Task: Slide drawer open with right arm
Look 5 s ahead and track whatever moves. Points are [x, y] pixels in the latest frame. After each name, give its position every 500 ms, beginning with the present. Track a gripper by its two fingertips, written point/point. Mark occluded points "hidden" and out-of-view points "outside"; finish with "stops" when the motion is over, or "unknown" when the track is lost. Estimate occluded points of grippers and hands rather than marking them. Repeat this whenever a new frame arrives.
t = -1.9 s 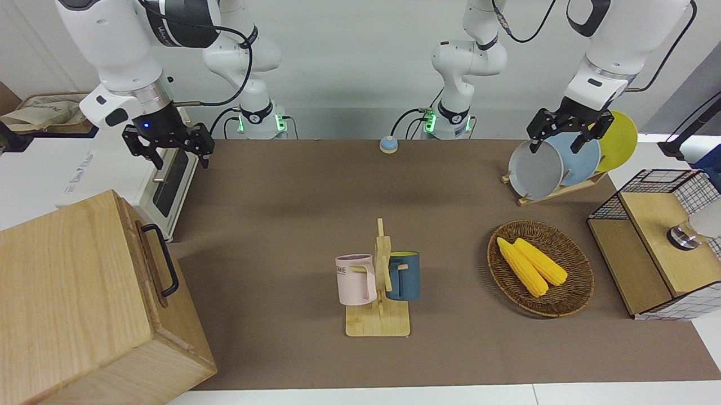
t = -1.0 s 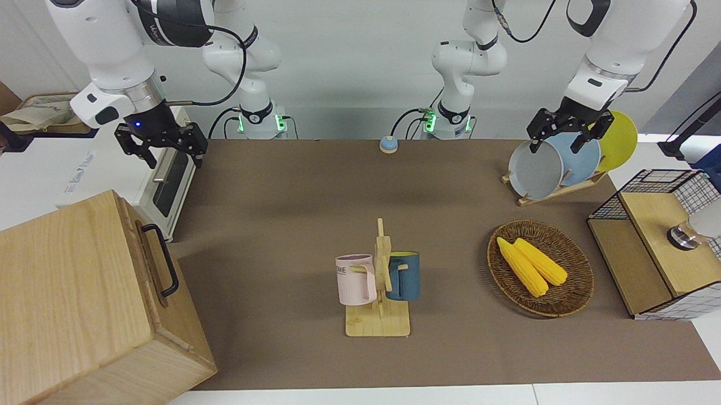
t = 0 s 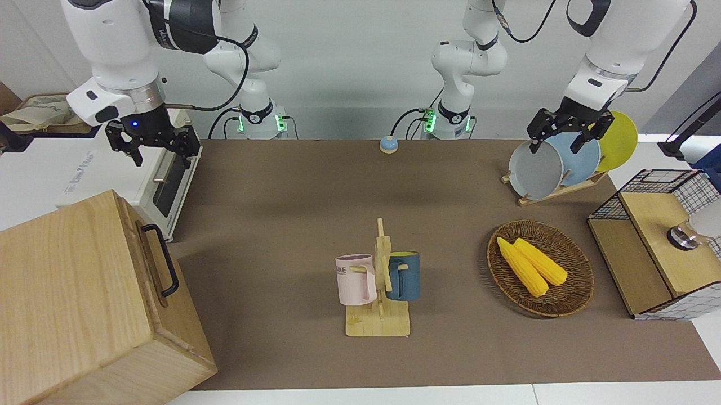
wooden drawer with black handle: [92, 303] [92, 303] [92, 303] [92, 303] [92, 303] [92, 303] [92, 303] [92, 303] [100, 299] [112, 294] [134, 284]
robot's right gripper: [141, 160]/[188, 165] [131, 159]/[180, 169] [133, 167]/[178, 181] [138, 188]/[176, 205] [149, 210]/[178, 228] [154, 235]/[178, 252] [147, 249]/[170, 266] [152, 259]/[164, 267] [157, 262]/[162, 265] [171, 255]/[175, 258] [196, 243]/[199, 247]

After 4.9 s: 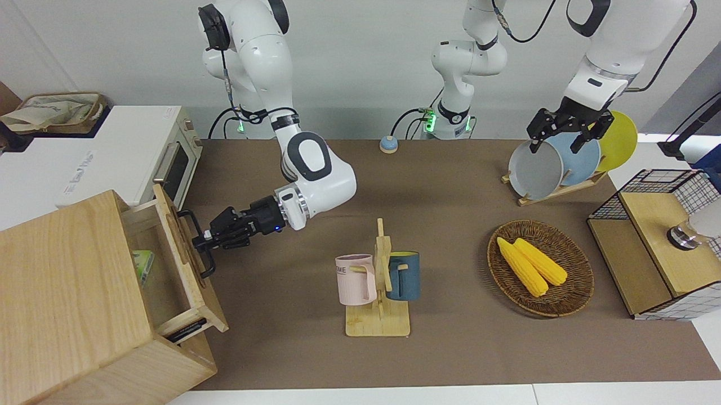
wooden drawer with black handle: [128, 287] [151, 276] [168, 268] [185, 260] [200, 254] [211, 248] stops
small green packet: [135, 269] [157, 258] [176, 250] [194, 241] [209, 235] [220, 229] stops
robot's right gripper: [190, 247]/[193, 250] [213, 237]/[215, 240] [233, 228]/[235, 231] [251, 220]/[253, 224] [270, 210]/[271, 214] [284, 203]/[285, 207] [284, 203]/[285, 207] [288, 195]/[292, 210] [295, 188]/[301, 211] [304, 183]/[317, 204] [301, 175]/[323, 195]

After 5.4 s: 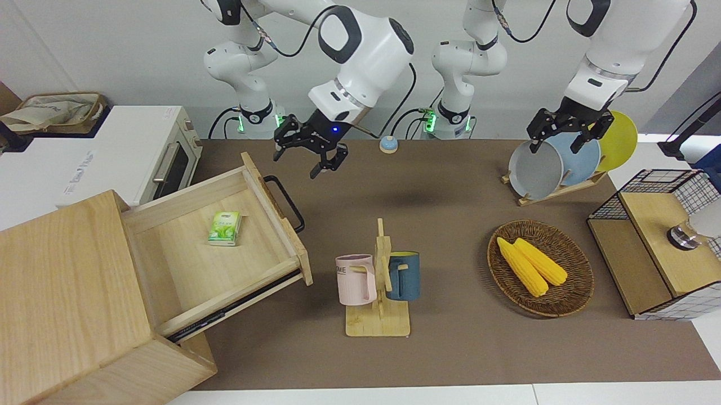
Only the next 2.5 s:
robot's right gripper: [281, 162]/[313, 179] [255, 148]/[295, 161] [215, 144]/[258, 151] [178, 147]/[222, 149] [156, 152]/[199, 153] [156, 157]/[199, 157]

